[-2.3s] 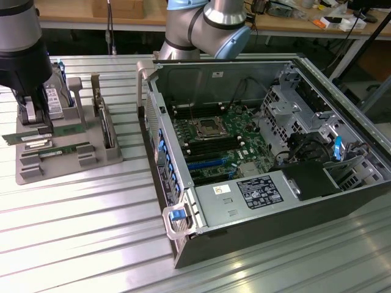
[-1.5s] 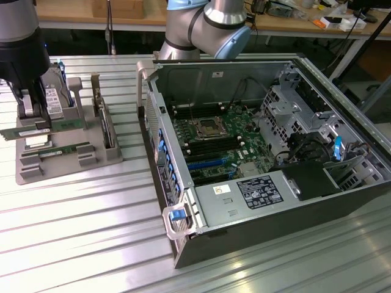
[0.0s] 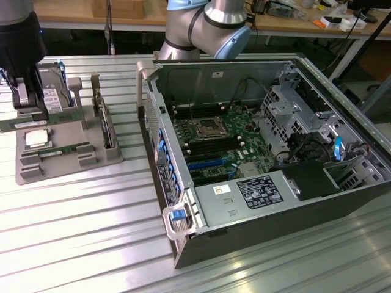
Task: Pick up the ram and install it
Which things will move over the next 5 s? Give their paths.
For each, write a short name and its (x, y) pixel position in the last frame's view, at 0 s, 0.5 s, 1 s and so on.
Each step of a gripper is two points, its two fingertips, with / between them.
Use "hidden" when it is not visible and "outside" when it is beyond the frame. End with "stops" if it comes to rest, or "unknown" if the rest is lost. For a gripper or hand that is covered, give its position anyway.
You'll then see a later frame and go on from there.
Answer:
green RAM stick: (39, 121) (38, 118) (37, 115) (36, 112) (36, 110) (35, 107) (33, 104) (32, 101) (31, 98) (29, 94) (28, 91)
gripper: (42, 117)/(42, 118) (40, 114)/(41, 115) (40, 112)/(40, 113) (39, 109)/(39, 109) (37, 105)/(37, 106) (37, 103)/(37, 104) (35, 100)/(35, 101) (35, 98)/(35, 99) (34, 95)/(34, 96) (32, 92)/(32, 92) (31, 88)/(31, 89)

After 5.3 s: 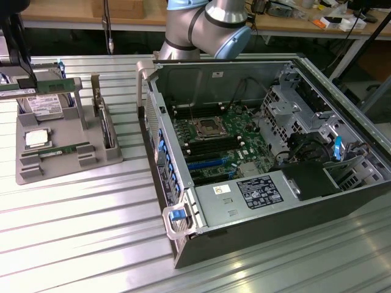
green RAM stick: (27, 89) (29, 88) (30, 88) (34, 87) (38, 87) (45, 86) (52, 86) (60, 86) (67, 85) (72, 85) (78, 85)
gripper: (30, 85)/(30, 86) (29, 83)/(29, 84) (30, 83)/(30, 83) (36, 82)/(36, 83) (41, 82)/(41, 83) (47, 82)/(47, 83) (54, 82)/(55, 82) (62, 81)/(62, 82) (70, 81)/(71, 82) (75, 81)/(75, 81) (81, 80)/(81, 81)

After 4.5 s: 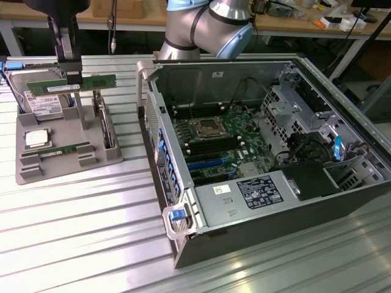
green RAM stick: (72, 85) (78, 85) (84, 84) (89, 84) (94, 84) (98, 84) (102, 84) (106, 84) (112, 83) (117, 83) (122, 83)
gripper: (75, 81)/(75, 81) (81, 80)/(81, 81) (88, 80)/(88, 81) (93, 80)/(93, 81) (98, 80)/(98, 80) (102, 79)/(102, 80) (105, 79)/(106, 80) (110, 79)/(110, 80) (114, 79)/(114, 80) (119, 79)/(120, 79) (125, 78)/(125, 79)

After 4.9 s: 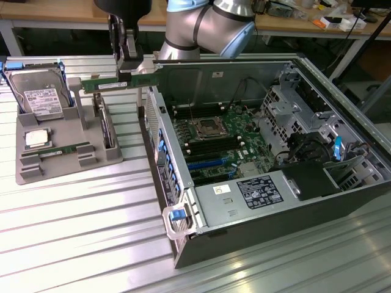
green RAM stick: (121, 83) (127, 83) (133, 82) (138, 82) (144, 82) (148, 82) (153, 82) (159, 81) (165, 81) (171, 81) (177, 81)
gripper: (124, 78)/(124, 79) (129, 78)/(130, 79) (135, 78)/(136, 79) (142, 78)/(143, 78) (147, 78)/(147, 78) (152, 77)/(152, 78) (157, 77)/(157, 78) (161, 77)/(162, 78) (168, 77)/(168, 78) (173, 77)/(174, 77) (179, 77)/(180, 77)

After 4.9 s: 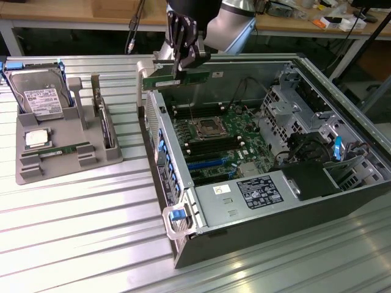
green RAM stick: (176, 81) (181, 81) (187, 81) (192, 81) (198, 80) (204, 80) (207, 80) (212, 80) (217, 79) (221, 79) (225, 79)
gripper: (178, 77)/(178, 77) (184, 76)/(184, 77) (189, 76)/(190, 77) (196, 76)/(196, 77) (202, 76)/(202, 76) (207, 76)/(207, 76) (210, 76)/(210, 76) (215, 75)/(215, 76) (220, 75)/(220, 76) (223, 75)/(224, 76) (228, 75)/(228, 76)

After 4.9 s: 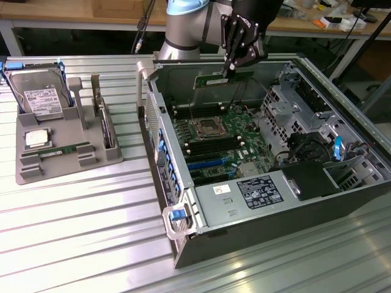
green RAM stick: (224, 79) (228, 79) (232, 79) (236, 79) (239, 79) (242, 79) (245, 79) (248, 79) (252, 78) (255, 78) (259, 78)
gripper: (227, 75)/(227, 76) (231, 75)/(231, 76) (236, 75)/(236, 75) (239, 75)/(239, 75) (242, 75)/(243, 75) (246, 74)/(247, 75) (249, 74)/(249, 75) (253, 74)/(254, 75) (257, 74)/(257, 75) (262, 74)/(262, 75) (264, 74)/(264, 74)

